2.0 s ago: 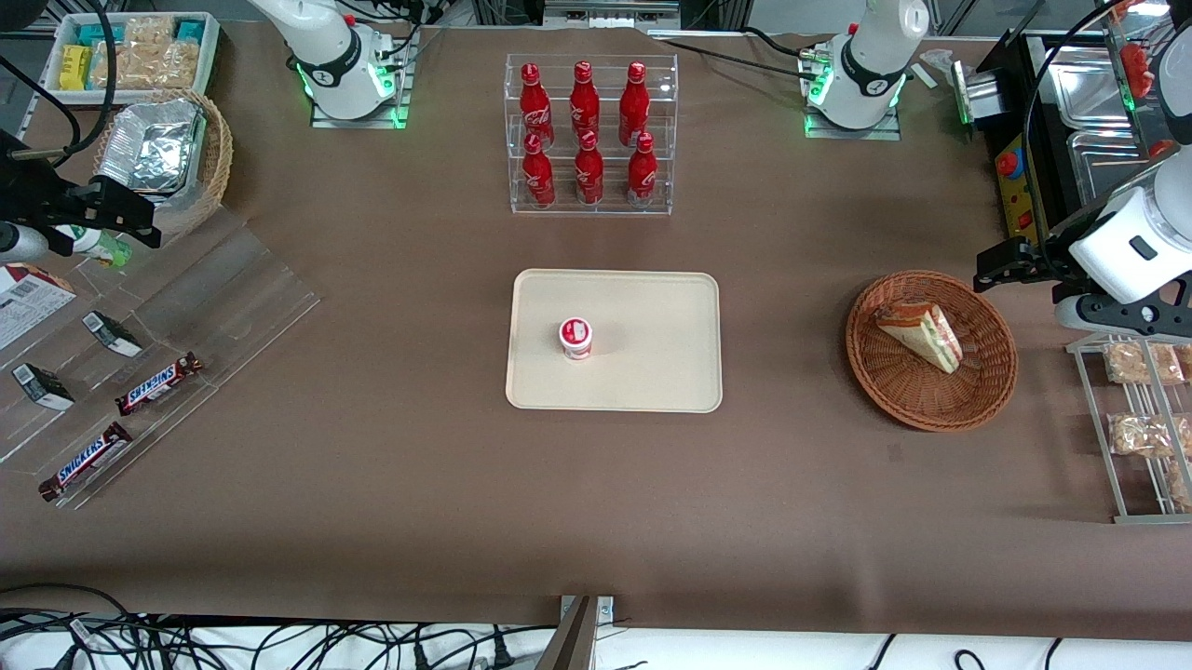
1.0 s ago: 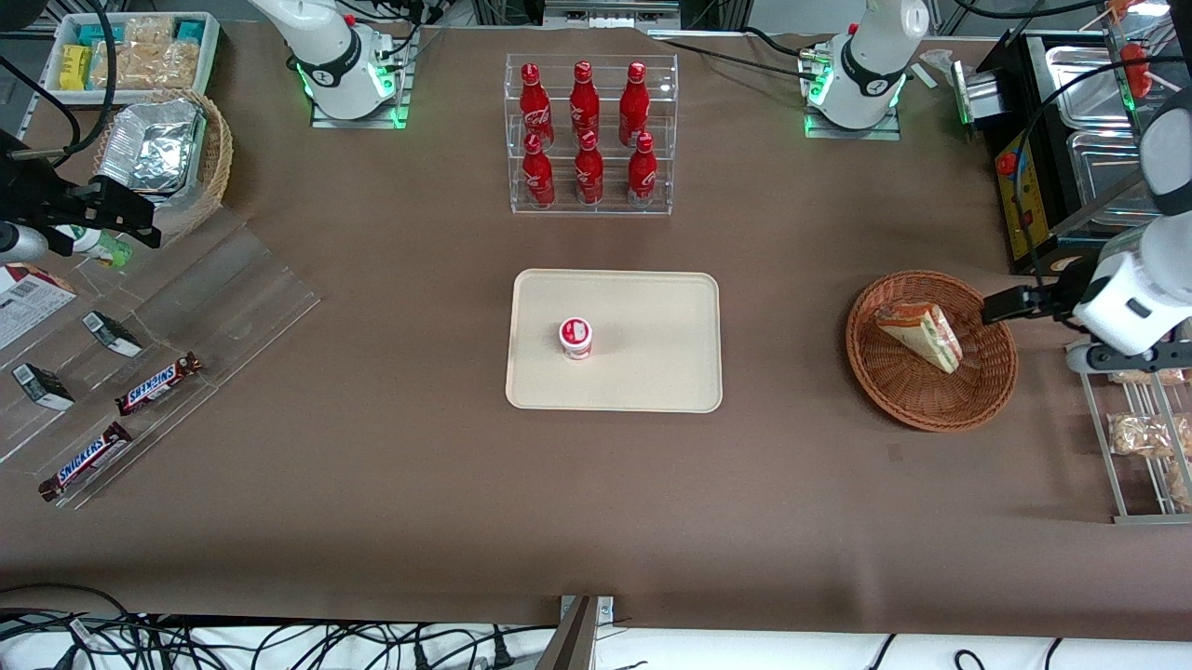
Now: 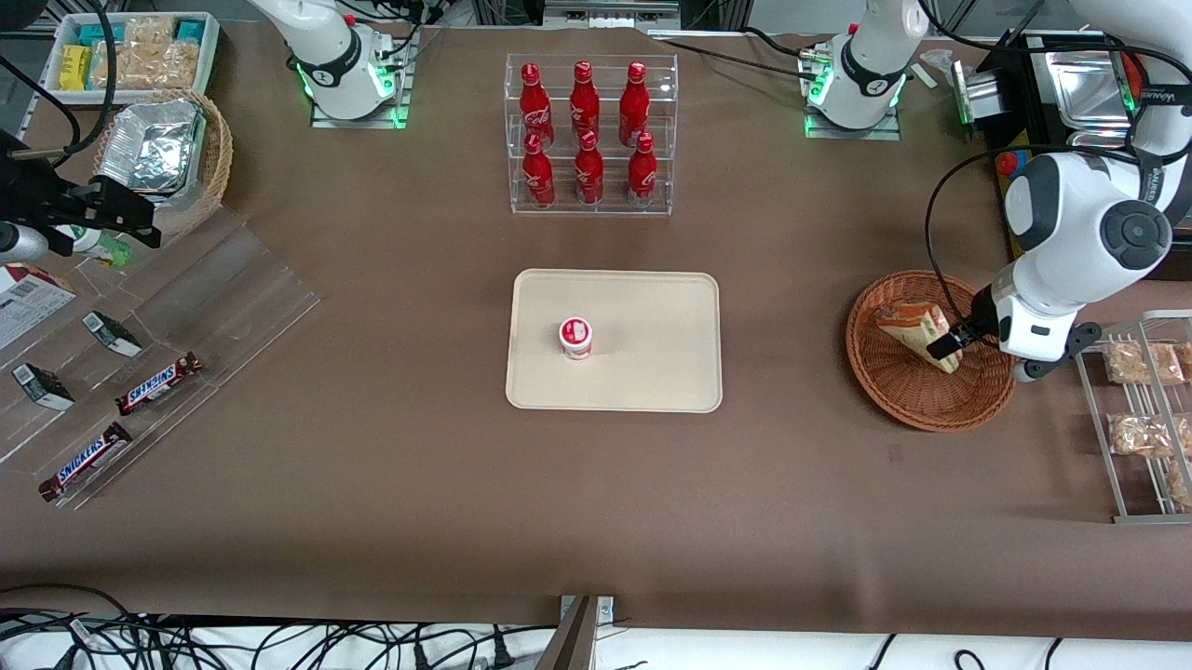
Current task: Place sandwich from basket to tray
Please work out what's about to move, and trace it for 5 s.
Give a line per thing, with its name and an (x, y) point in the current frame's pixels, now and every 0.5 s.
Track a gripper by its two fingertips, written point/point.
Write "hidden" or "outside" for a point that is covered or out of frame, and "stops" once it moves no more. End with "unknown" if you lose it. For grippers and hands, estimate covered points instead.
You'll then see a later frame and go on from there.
triangular wrapped sandwich: (924, 333) (924, 333) (924, 333) (924, 333) (927, 338) (948, 342) (904, 332) (854, 320) (791, 310) (729, 313) (698, 326)
gripper: (934, 352)/(975, 324) (919, 346)/(955, 318) (920, 344)/(951, 313) (910, 344)/(938, 314) (915, 338)/(927, 326) (941, 333)/(948, 327) (922, 322)/(932, 317) (854, 306)/(866, 303) (787, 286)/(799, 285) (704, 280)/(716, 281) (684, 310)/(694, 311)

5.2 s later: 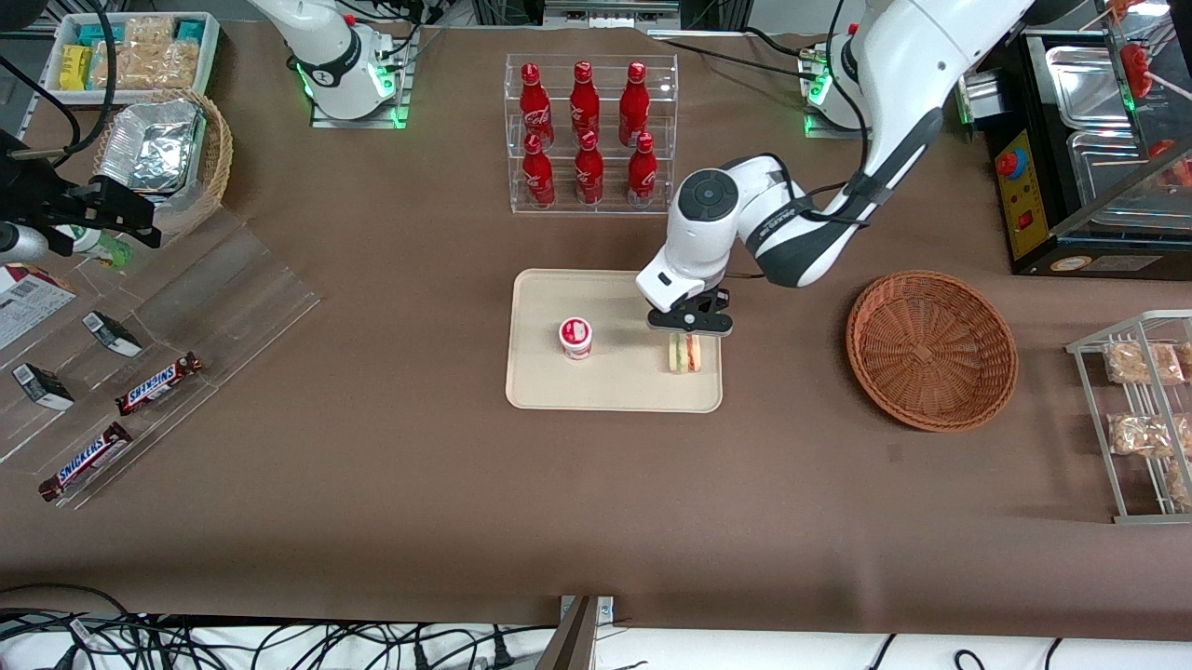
gripper: (678, 318)/(688, 319) (665, 314)/(675, 315) (655, 310)/(678, 313) (653, 323)/(703, 324) (668, 347)/(721, 340) (742, 377)/(801, 359) (832, 381)/(894, 359) (935, 349)/(1007, 342) (948, 344)/(1021, 340) (958, 346)/(1031, 340) (964, 344)/(1035, 337)

